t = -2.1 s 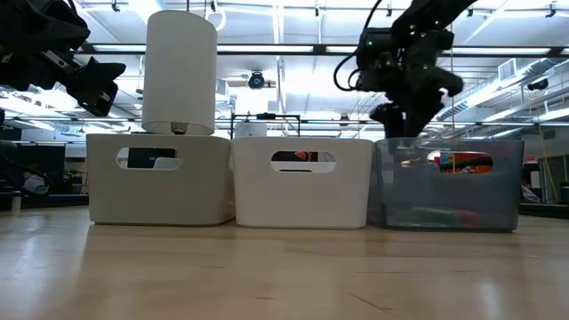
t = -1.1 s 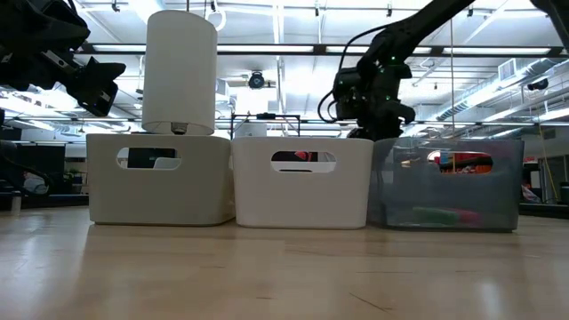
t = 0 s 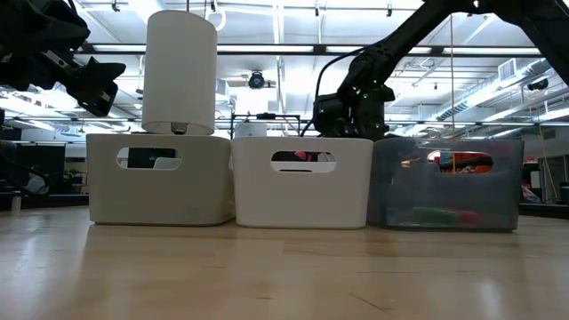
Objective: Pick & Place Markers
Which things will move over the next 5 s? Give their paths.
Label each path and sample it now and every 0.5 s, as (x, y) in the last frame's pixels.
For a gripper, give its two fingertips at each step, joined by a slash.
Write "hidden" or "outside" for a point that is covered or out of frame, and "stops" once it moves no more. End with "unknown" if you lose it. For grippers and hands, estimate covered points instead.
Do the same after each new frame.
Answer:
translucent gray bin: (445, 184) (457, 183) stops
teal marker: hidden hidden hidden hidden hidden hidden hidden (370, 134) (381, 126) (395, 135) (413, 172)
pink marker: (461, 216) (474, 218) stops
robot's right gripper: (375, 202)/(360, 205) (389, 211)/(373, 214) (381, 215)/(366, 215) (370, 215)/(369, 215) (370, 192)/(370, 192) (379, 161)/(380, 161) (377, 145)/(379, 145) (372, 135)/(374, 135) (386, 119)/(388, 120) (394, 132)/(396, 133) (414, 173)/(416, 173)

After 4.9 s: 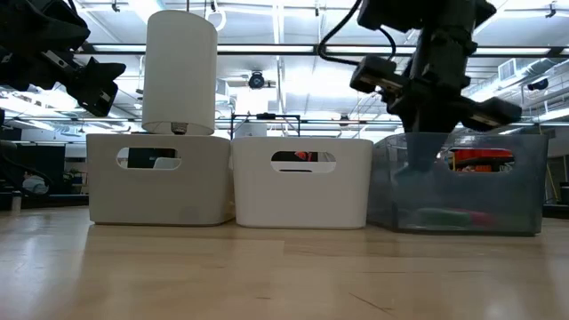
translucent gray bin: (457, 183) (457, 183) (457, 183) (457, 183) (457, 183) (457, 183) (457, 183) (459, 183) (466, 182) (471, 182) (475, 182)
teal marker: (412, 168) (416, 186) (420, 208) (421, 217) (421, 217) (421, 217) (421, 217) (423, 217) (429, 219) (433, 220) (435, 220)
green marker: (443, 217) (443, 217) (443, 217) (443, 217) (443, 217) (443, 217) (443, 217) (445, 217) (453, 219) (459, 220) (463, 221)
pink marker: (474, 218) (474, 218) (474, 218) (474, 218) (474, 218) (474, 218) (474, 218) (477, 218) (485, 220) (490, 221) (494, 222)
robot's right gripper: (413, 165)/(416, 166) (421, 191)/(423, 191) (408, 188)/(428, 195) (389, 165)/(412, 177) (380, 137)/(385, 151) (376, 144)/(372, 151) (385, 157)/(380, 163) (401, 179)/(392, 185) (408, 200)/(397, 204) (405, 207)/(392, 210) (401, 212)/(387, 213)

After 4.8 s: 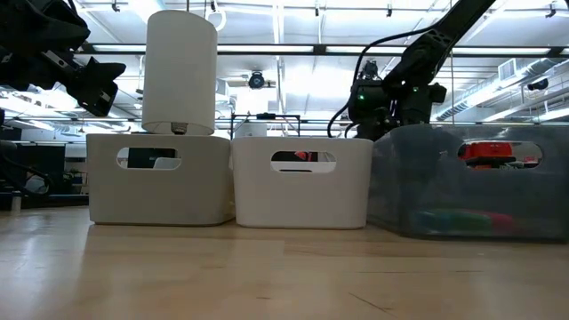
translucent gray bin: (474, 182) (477, 181) (482, 168) (489, 162) (491, 180) stops
beige bin: (162, 180) (160, 180) (158, 180) (155, 180) (150, 180) stops
teal marker: (436, 220) (435, 220) (448, 211) (474, 206) (485, 219) stops
purple marker: hidden hidden hidden (379, 214) (375, 214) (380, 197) (384, 150) (390, 116) (428, 112) (465, 132) (475, 170)
green marker: (462, 220) (463, 221) (465, 215) (467, 205) hidden hidden hidden hidden hidden hidden hidden
pink marker: (493, 221) (495, 222) (486, 219) (471, 215) hidden hidden hidden hidden hidden hidden hidden
robot's right gripper: (403, 208)/(390, 210) (400, 216)/(386, 217) (390, 213)/(375, 213) (393, 218)/(378, 217) (391, 218)/(382, 218) (388, 205)/(384, 204) (390, 156)/(386, 155) (390, 116)/(385, 116) (427, 114)/(422, 113) (458, 130)/(453, 128) (473, 162)/(468, 160)

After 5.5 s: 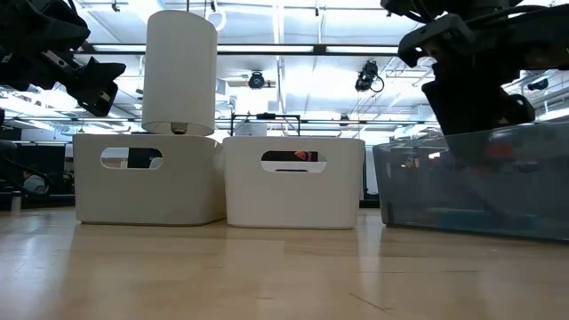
translucent gray bin: (491, 180) (491, 180) (491, 180) (489, 180) (488, 180) (486, 180) (486, 180) (473, 182) (457, 184) (447, 185) (446, 185)
teal marker: (485, 219) (485, 219) (485, 219) (483, 219) (482, 219) (480, 219) (480, 219) (464, 217) (443, 215) (431, 214) (430, 214)
purple marker: (485, 207) (474, 212) (464, 216) (458, 217) (452, 218) (446, 220) (446, 220) (424, 217) (397, 215) (380, 213) (380, 213)
robot's right gripper: (470, 165)/(460, 159) (460, 159)/(437, 153) (518, 148)/(503, 150) outside outside outside outside outside (522, 139)/(495, 149) (521, 149)/(498, 161) outside

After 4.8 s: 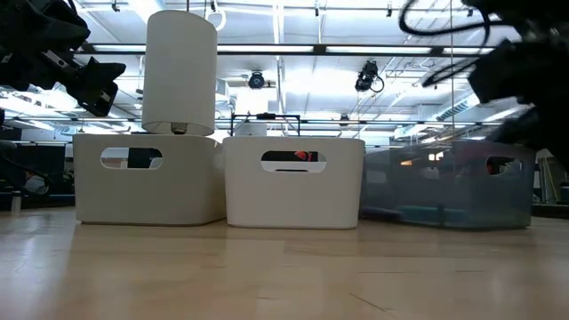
translucent gray bin: (447, 185) (444, 185) (436, 185) (428, 184) (421, 184) stops
white bin: (293, 182) (293, 182) (289, 182) (285, 182) stops
robot's right gripper: outside outside (515, 202)/(513, 204) (486, 188)/(484, 194) (541, 193)/(535, 199) (488, 131)/(487, 132) (414, 93)/(414, 93) (413, 86)/(413, 86) (423, 93)/(423, 93) (430, 99)/(430, 99) (430, 98)/(430, 99)

